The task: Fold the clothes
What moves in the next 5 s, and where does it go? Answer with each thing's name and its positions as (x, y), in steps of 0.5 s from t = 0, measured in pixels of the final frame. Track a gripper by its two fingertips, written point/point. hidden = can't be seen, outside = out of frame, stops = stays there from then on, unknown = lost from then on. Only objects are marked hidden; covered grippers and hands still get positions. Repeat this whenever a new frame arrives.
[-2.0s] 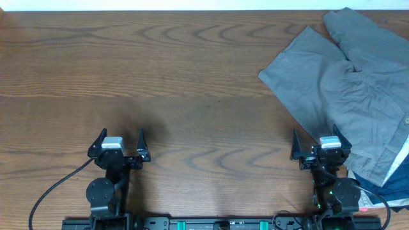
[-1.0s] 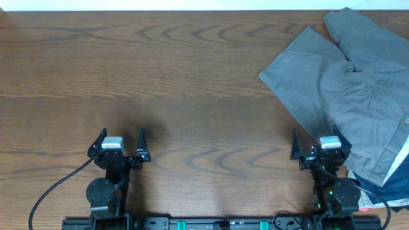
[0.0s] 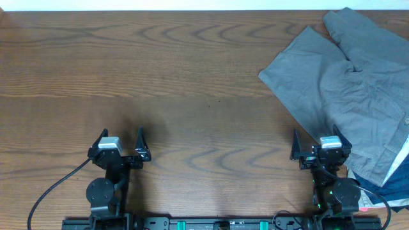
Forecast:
grey shorts: (355, 89) (355, 89) (355, 89) (355, 89) (355, 89) (354, 89) (302, 72) (288, 73) stops
left gripper: (105, 129)/(141, 127) (109, 130)/(143, 126) (114, 125)/(146, 121) (115, 133)/(146, 127) (115, 133)/(146, 127) (115, 133)/(146, 127) (115, 131)/(146, 125) (125, 122)/(153, 118) (168, 114)/(188, 116) (222, 114)/(235, 124) (248, 118)/(255, 125)
right gripper: (295, 129)/(334, 125) (295, 127)/(332, 124) (295, 123)/(328, 120) (287, 106)/(317, 102) (279, 100)/(305, 95) (277, 96)/(289, 93) (212, 59)/(218, 57) (228, 77)/(253, 71) (270, 80)/(298, 78) (290, 83)/(318, 84) (299, 80)/(327, 83)

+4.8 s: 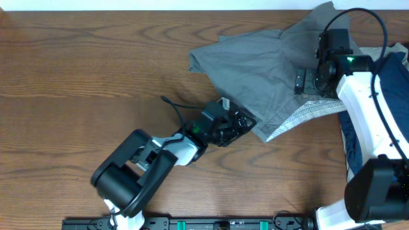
grey shorts: (288, 73) (288, 73) (257, 94) (214, 112) (194, 121) (206, 90) (214, 89) (210, 93) (206, 86) stops
left gripper: (245, 115)/(255, 124) (252, 123)/(255, 127) (183, 130)/(185, 134) (140, 136)/(142, 140) (120, 139)/(122, 142) (121, 99)/(124, 103) (125, 92)/(127, 96) (119, 85)/(120, 90) (138, 91)/(126, 106) (182, 116)/(161, 138) (219, 129)/(200, 154)
right gripper: (298, 81)/(326, 84) (302, 79)/(330, 82) (300, 79)/(329, 82) (285, 84)/(296, 74) (274, 82)/(276, 72) (299, 57)/(301, 52) (325, 72)/(327, 68) (319, 81)/(321, 76) (301, 76)/(302, 70) stops

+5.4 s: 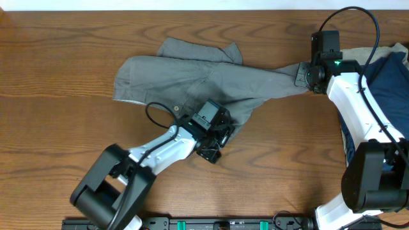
grey shorts: (204, 86) (203, 82) (202, 78) (200, 75) (213, 76) (222, 61) (222, 38) (221, 47) (219, 91) (226, 113) (230, 119)
left gripper: (234, 129)/(217, 158) (204, 112)/(194, 133) (174, 95)/(171, 108) (141, 76)/(144, 81) (118, 55)/(121, 59) (128, 26)/(131, 30) (137, 6)/(139, 11) (141, 50)/(142, 55) (162, 133)/(159, 138) (155, 121)/(156, 133) (147, 89)/(152, 105)
right gripper: (298, 78)/(300, 72) (298, 77)/(299, 71) (297, 76)/(299, 70) (304, 67)/(306, 62) (344, 39)/(347, 34) (336, 19)/(339, 13) (317, 13)/(319, 8) (317, 51)/(319, 46) (310, 110)/(311, 105) (310, 109)/(314, 95) (296, 85)/(298, 67)

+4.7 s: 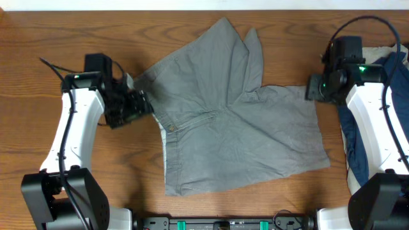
grey shorts: (230, 119) (230, 119) (230, 119) (230, 119) (240, 121) (243, 122) (243, 122) (243, 119) (253, 119) stops
left gripper: (147, 97)/(152, 112) (148, 83)/(152, 100) (145, 86)/(150, 101) (144, 88)/(149, 101) (144, 89)/(148, 101) (145, 90)/(149, 102) (145, 91)/(149, 103) (145, 91)/(149, 104) (145, 92)/(149, 105) (143, 96)/(150, 109) (162, 135)/(143, 143)
right gripper: (307, 97)/(313, 78) (288, 77)/(288, 60) (262, 68)/(261, 51) (250, 68)/(251, 59) (274, 81)/(276, 74) (297, 61)/(305, 46) (286, 65)/(289, 53) (295, 53)/(297, 49) (314, 84)/(318, 78) (320, 92)/(330, 73) (303, 123)/(328, 135)

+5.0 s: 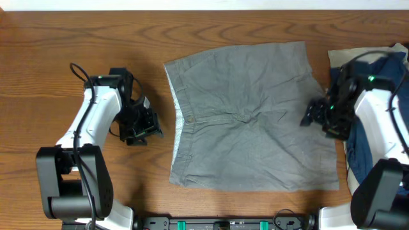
grey shorts: (253, 119) (253, 119) (249, 115) (247, 112) (246, 111) stops
left gripper: (162, 135)/(143, 143) (178, 154)/(158, 160) (182, 131)/(174, 137) (183, 123)/(177, 132) (180, 137)/(164, 155) (180, 151)/(157, 178) (191, 156)/(170, 190) (193, 154)/(173, 189) (187, 154)/(171, 185) (182, 153)/(170, 180) (179, 153)/(168, 178)
right gripper: (303, 123)/(328, 135) (297, 135)/(321, 146) (286, 118)/(297, 118) (283, 114)/(292, 112) (292, 127)/(315, 142) (299, 137)/(333, 168) (300, 137)/(332, 172) (301, 138)/(331, 176) (301, 144)/(331, 182) (302, 150)/(331, 187) (303, 153)/(328, 190)

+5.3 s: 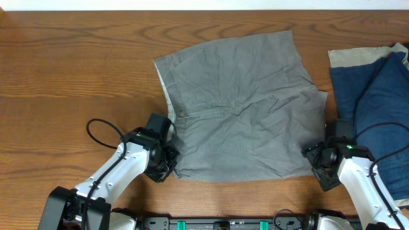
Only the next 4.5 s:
grey shorts: (243, 110) (243, 110) (242, 108) (238, 101) (234, 103) (235, 97) (233, 89) (225, 86) (222, 85) (227, 88)
left gripper: (180, 153)/(168, 178) (180, 156)/(170, 174) (173, 155)/(169, 164) (164, 147)/(163, 153) (158, 143)/(158, 150) (156, 121)/(157, 126) (154, 100)/(154, 105) (149, 81)/(146, 94) (144, 84)/(138, 101) (144, 86)/(147, 104)
right gripper: (304, 152)/(323, 187) (308, 156)/(320, 181) (308, 160)/(315, 172) (316, 138)/(319, 144) (331, 111)/(333, 116) (316, 78)/(318, 83) (289, 50)/(290, 56) (261, 36)/(261, 49) (258, 65)/(262, 62) (268, 94)/(283, 88)

